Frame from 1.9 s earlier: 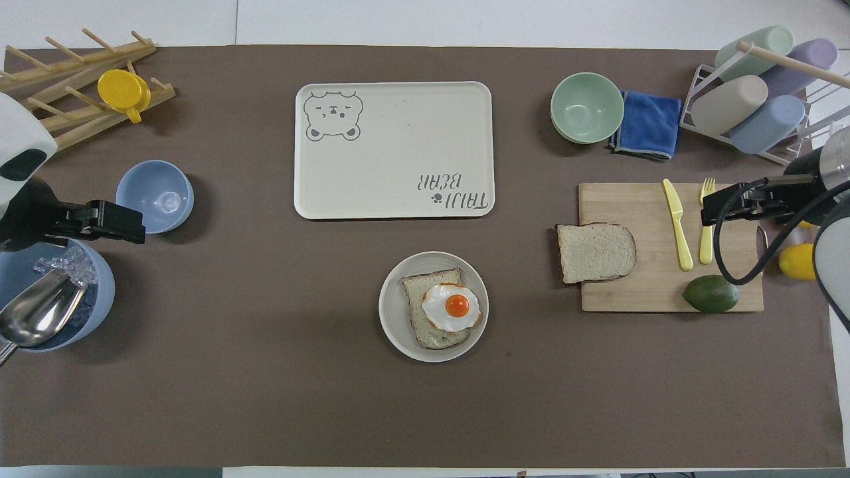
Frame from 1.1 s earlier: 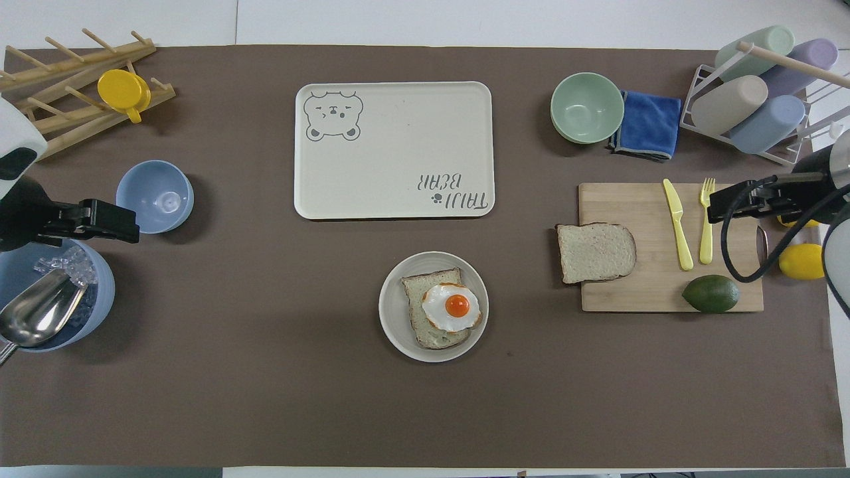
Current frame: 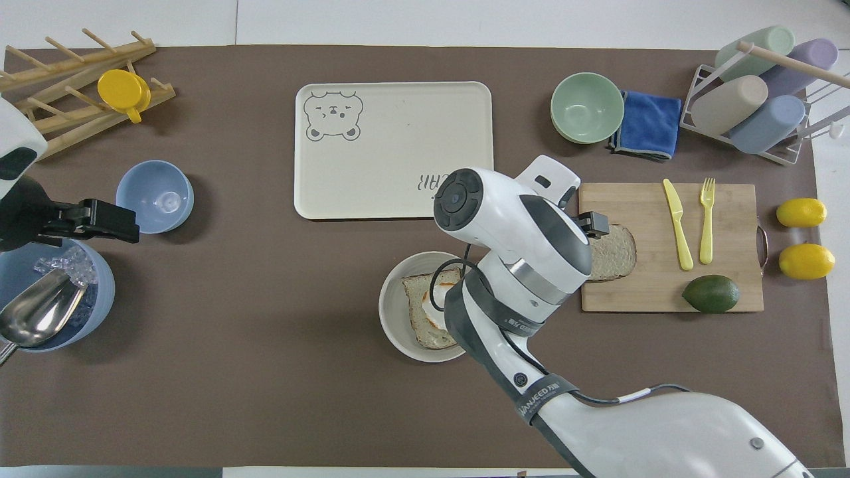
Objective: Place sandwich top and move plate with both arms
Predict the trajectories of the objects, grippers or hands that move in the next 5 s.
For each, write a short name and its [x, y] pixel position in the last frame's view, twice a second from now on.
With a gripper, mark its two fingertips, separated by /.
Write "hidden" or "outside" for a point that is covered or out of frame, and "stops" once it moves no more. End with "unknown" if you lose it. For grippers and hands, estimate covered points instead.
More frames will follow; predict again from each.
plain bread slice: [595, 252] [595, 252] [595, 252] [595, 252] [594, 252] [588, 250] [528, 281] [469, 292] [443, 302] [441, 305] [432, 310]
robot's right gripper: [596, 230]/[545, 239] [580, 237]/[534, 241] [591, 248]/[546, 251] [590, 255]/[555, 257] [581, 259]/[567, 260] [588, 256]/[580, 257] [527, 296]/[521, 297] [472, 294]/[467, 295] [448, 310]/[442, 311] [438, 314]/[429, 315] [435, 304]/[386, 306]

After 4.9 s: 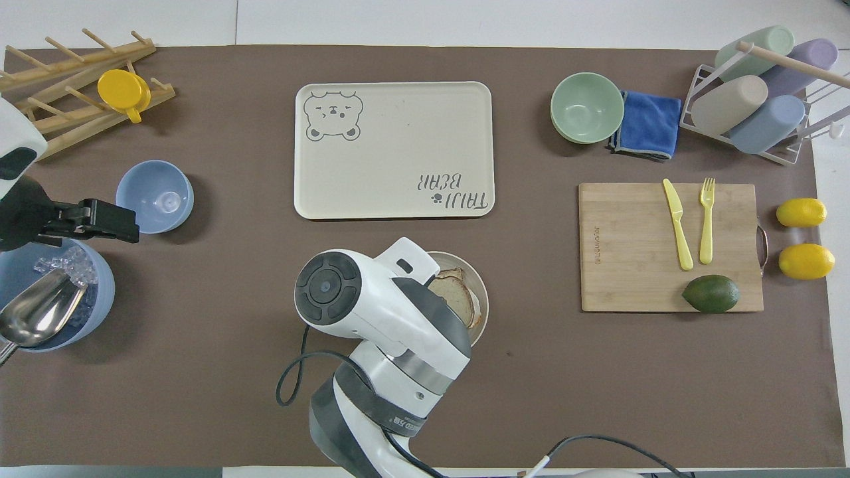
robot's left gripper: [131, 232]/[57, 237] [131, 232]/[57, 237] [131, 232]/[58, 237] [129, 233]/[55, 238] [137, 243]/[64, 247] [218, 244]/[156, 247] [340, 272]/[287, 273] [364, 286]/[316, 285] [380, 298]/[338, 296] [385, 302]/[348, 302] [385, 303]/[356, 304]
robot's right gripper: [431, 311]/[390, 313] [531, 251]/[469, 252] [708, 225]/[635, 217] [756, 223]/[683, 216] [790, 221]/[718, 216] [801, 211]/[730, 211] [803, 209]/[732, 212] [801, 214]/[730, 217] [803, 225]/[732, 228] stops

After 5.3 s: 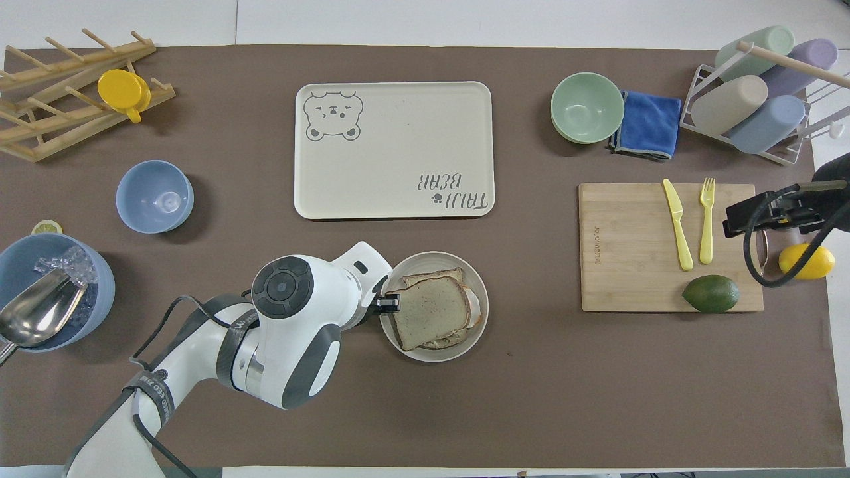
plain bread slice: [429, 312] [429, 312] [430, 311] [423, 292] [403, 236] [389, 175] [391, 160] stops
round white plate: [433, 307] [433, 307] [434, 305] [428, 287] [409, 232] [395, 172] [396, 158] stops
bread slice with egg topping: [436, 309] [436, 309] [437, 308] [429, 290] [410, 234] [396, 173] [397, 159] stops
fried egg: [452, 307] [452, 307] [453, 305] [447, 286] [429, 229] [414, 168] [413, 155] stops
robot's left gripper: [388, 304]/[361, 305] [384, 305]/[376, 305] [383, 305]/[381, 305] [377, 298]/[376, 298] [349, 241]/[347, 241] [339, 172]/[337, 173] [343, 164]/[342, 165] [346, 164]/[340, 166] [320, 138]/[279, 152] [190, 135]/[133, 153] [120, 192]/[50, 210]

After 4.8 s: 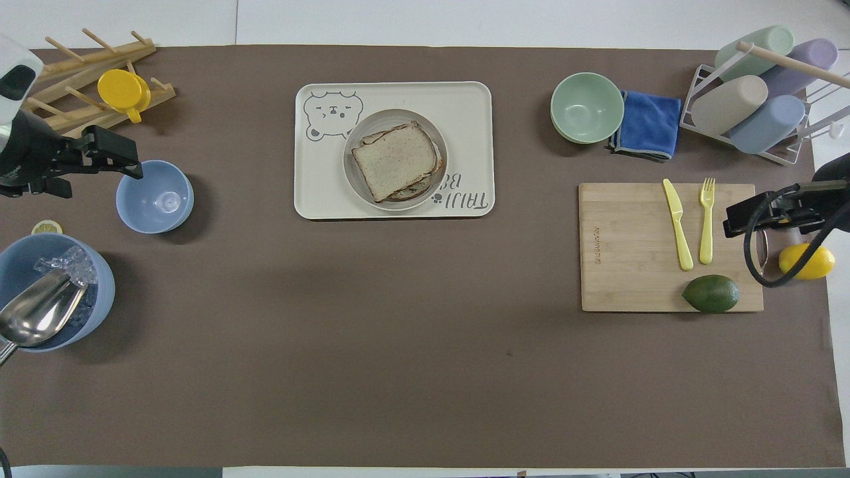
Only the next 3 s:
robot's left gripper: [134, 170]/[67, 188] [112, 226]/[39, 239] [114, 223]/[42, 226] [124, 229]/[50, 228] stops

